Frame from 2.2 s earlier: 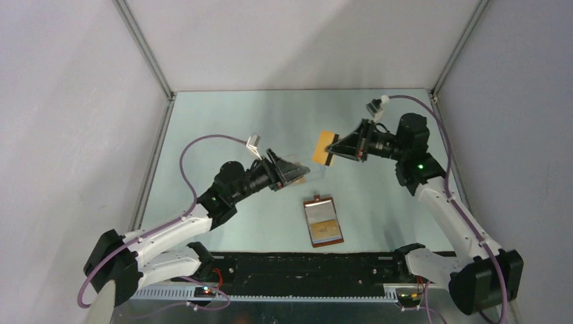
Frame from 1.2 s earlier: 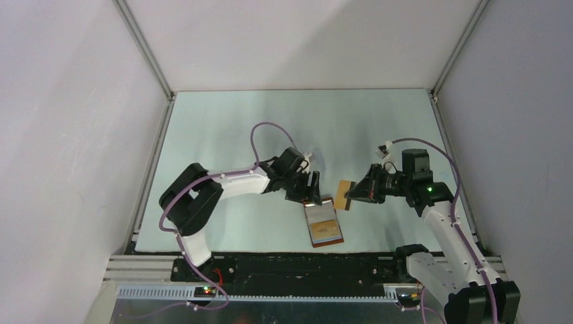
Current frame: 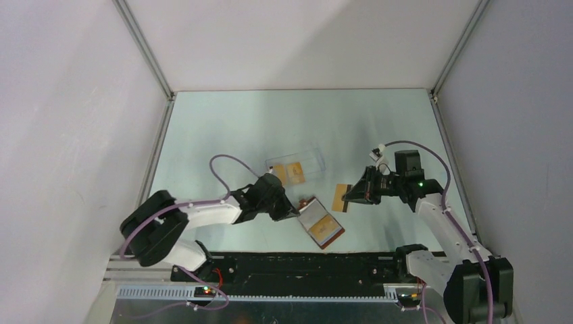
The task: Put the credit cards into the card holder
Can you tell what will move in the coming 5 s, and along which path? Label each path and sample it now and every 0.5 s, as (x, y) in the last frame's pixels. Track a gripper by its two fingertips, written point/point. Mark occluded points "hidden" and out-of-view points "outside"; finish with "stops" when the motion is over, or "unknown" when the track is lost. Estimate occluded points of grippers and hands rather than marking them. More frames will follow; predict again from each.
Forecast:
gold card with black stripe: (342, 198) (328, 199) (336, 202) (339, 207) (336, 211) (327, 216) (323, 220) (322, 218) (322, 218) (321, 217) (321, 214)
brown leather card holder: (320, 223) (320, 211) (326, 215) (326, 215) (323, 215) (319, 216) (317, 217) (316, 217) (317, 217) stops
robot's left gripper: (298, 213)/(298, 213) (298, 207)/(298, 207) (303, 218)/(314, 208) (302, 208)/(320, 202) (311, 209)/(311, 209) (299, 215)/(305, 210) (288, 213)/(299, 208) (294, 214)/(294, 214) stops
robot's right gripper: (343, 198)/(343, 198) (329, 199)/(329, 199) (335, 203)/(335, 203) (341, 207)/(341, 207) (340, 209)/(340, 209) (327, 217)/(327, 217) (324, 220)/(324, 220) (325, 218)/(325, 218) (326, 218)/(326, 218) (321, 216)/(321, 216) (320, 213)/(320, 213)

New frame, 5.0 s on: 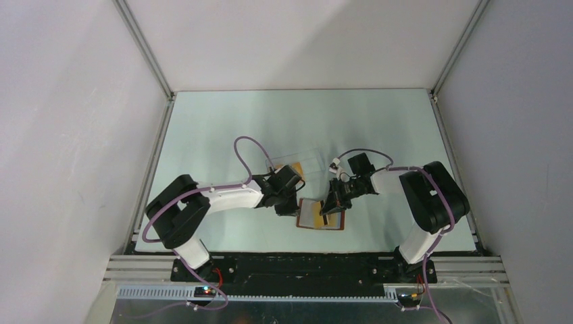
brown leather card holder: (321, 214) (322, 213) (323, 213) (324, 213) (322, 214) (322, 215) (322, 215) (319, 216) (315, 216) (311, 216) (309, 216)
robot's right gripper: (320, 213)/(320, 213) (321, 211)/(321, 211) (315, 211)/(317, 212) (312, 207)/(326, 211) (303, 209)/(315, 213) (311, 203)/(327, 207) (340, 204)/(355, 212) (334, 213)/(343, 218) (321, 208)/(327, 211) (308, 213)/(314, 215) (307, 216)/(311, 217)

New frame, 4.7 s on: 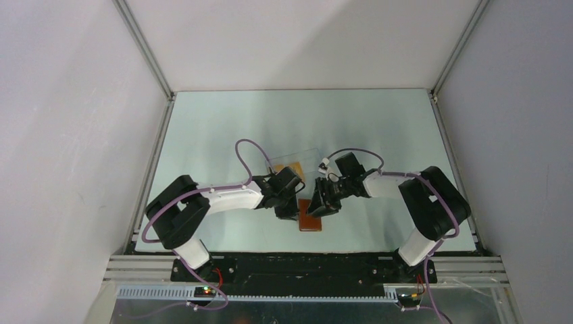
robot's left gripper: (298, 218)/(299, 218) (290, 217)/(295, 216) (283, 214)/(294, 212) (284, 217)/(290, 216) (284, 216)/(295, 214) (291, 216)/(302, 214) (295, 216)/(308, 215) (299, 216)/(310, 215) (303, 217)/(305, 217) (298, 217)/(298, 217) (296, 217)/(296, 217)
robot's right gripper: (306, 214)/(312, 216) (309, 217)/(310, 217) (310, 218)/(310, 218) (310, 218)/(310, 218) (310, 218)/(310, 218) (312, 219)/(312, 219) (323, 208)/(324, 208) (320, 219)/(320, 219) (320, 220)/(320, 220) (315, 221)/(315, 221) (313, 222)/(313, 222)

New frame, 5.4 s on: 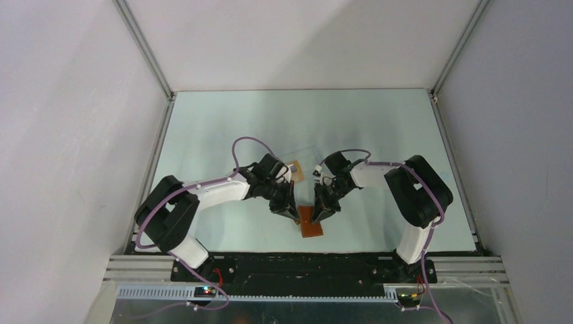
robot's left gripper: (299, 217)/(299, 217) (299, 219)/(299, 219) (296, 210)/(304, 204) (279, 219)/(286, 215) (289, 225)/(289, 225) (297, 226)/(297, 226) (297, 227)/(297, 227) (298, 228)/(298, 228) (299, 228)/(299, 228) (292, 228)/(299, 225) (289, 224)/(294, 222)
robot's right gripper: (312, 223)/(312, 223) (311, 224)/(311, 224) (311, 225)/(311, 225) (308, 223)/(311, 224) (305, 220)/(308, 221) (302, 223)/(306, 224) (300, 222)/(306, 225) (302, 224)/(306, 226) (303, 230)/(304, 230) (303, 224)/(303, 224) (307, 215)/(307, 215)

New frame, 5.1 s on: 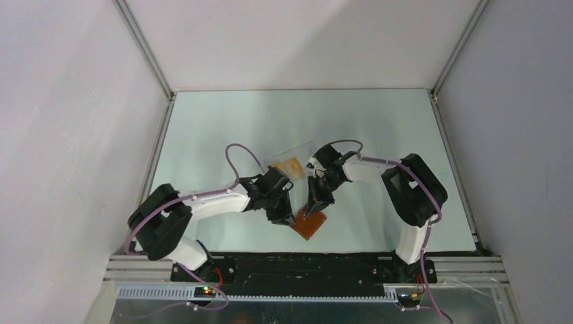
robot's left gripper: (291, 223)/(295, 222) (303, 226)/(303, 226) (304, 225)/(304, 225) (303, 226)/(303, 226) (302, 227)/(302, 227) (302, 227)/(302, 227) (301, 227)/(301, 227) (307, 216)/(307, 216) (305, 221)/(305, 221) stops
robot's right gripper: (307, 215)/(307, 215) (308, 216)/(308, 216) (308, 225)/(308, 225) (309, 224)/(309, 224) (312, 221)/(312, 221) (312, 222)/(312, 222) stops

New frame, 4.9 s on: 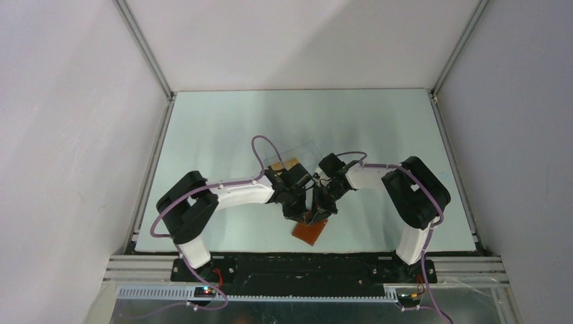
robot's left gripper: (306, 222)/(306, 222) (305, 223)/(305, 223) (305, 223)/(305, 223) (305, 222)/(305, 222) (298, 213)/(299, 213) (296, 224)/(296, 224) (297, 231)/(297, 231) (298, 229)/(300, 229) (292, 230)/(298, 229) (302, 237)/(306, 237) (302, 232)/(314, 230)
robot's right gripper: (309, 226)/(309, 226) (310, 227)/(310, 227) (310, 227)/(310, 227) (310, 227)/(310, 227) (309, 225)/(309, 225) (309, 224)/(309, 224) (308, 222)/(311, 224) (307, 219)/(320, 224) (314, 218)/(333, 224) (307, 220)/(325, 227) (308, 212)/(327, 218)

